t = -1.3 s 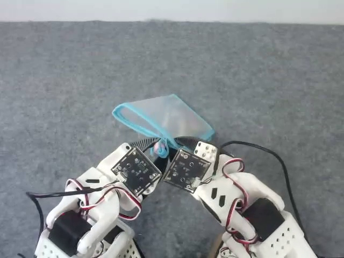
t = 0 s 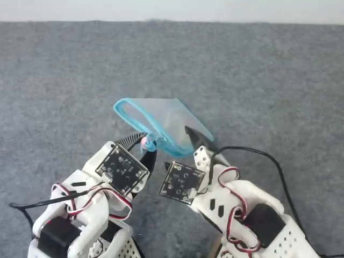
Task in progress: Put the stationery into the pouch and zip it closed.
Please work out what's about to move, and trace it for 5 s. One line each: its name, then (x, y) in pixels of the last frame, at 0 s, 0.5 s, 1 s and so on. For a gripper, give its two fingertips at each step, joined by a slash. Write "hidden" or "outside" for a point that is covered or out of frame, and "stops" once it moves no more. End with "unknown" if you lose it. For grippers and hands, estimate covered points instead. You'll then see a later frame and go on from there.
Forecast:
translucent zip pouch with blue trim: (164, 124) (162, 124) (160, 126) (160, 131) (162, 135) (164, 139) (166, 145) (167, 149) (169, 140) (178, 118) (200, 105)
left gripper: (147, 133)/(154, 138) (140, 132)/(147, 137) (139, 136)/(145, 141) (138, 138)/(145, 142) (128, 130)/(135, 134) (118, 122)/(126, 126) (98, 116)/(106, 118) (84, 112)/(92, 114) (95, 114)/(105, 116) (119, 118)/(137, 122) (118, 119)/(148, 126)
right gripper: (164, 163)/(185, 126) (154, 151)/(166, 130) (151, 148)/(169, 126) (157, 138)/(162, 132) (162, 144)/(166, 139) (166, 150)/(170, 145) (169, 157)/(173, 152) (173, 161)/(176, 156) (180, 151)/(183, 146) (191, 119)/(195, 114) (192, 75)/(196, 71)

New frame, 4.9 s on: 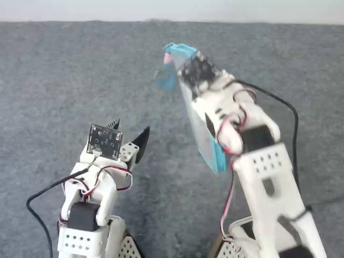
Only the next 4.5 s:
translucent zip pouch with blue trim: (200, 106) (198, 101) (155, 101) (156, 104) (147, 134) (145, 140) stops
left gripper: (119, 119)/(149, 126) (112, 119)/(142, 125) (112, 119)/(142, 125) (106, 119)/(137, 124) (106, 118)/(135, 122) (96, 113)/(128, 116) (102, 120)/(133, 123) (107, 134)/(136, 139) (110, 150)/(138, 155) (111, 160)/(139, 166)
right gripper: (191, 77)/(196, 74) (192, 66)/(197, 62) (169, 105)/(173, 102) (171, 113)/(175, 110) (174, 129)/(177, 124) (175, 139)/(183, 129) (219, 153)/(226, 147) (233, 161)/(239, 157) (236, 167)/(242, 164) (238, 171)/(243, 169)

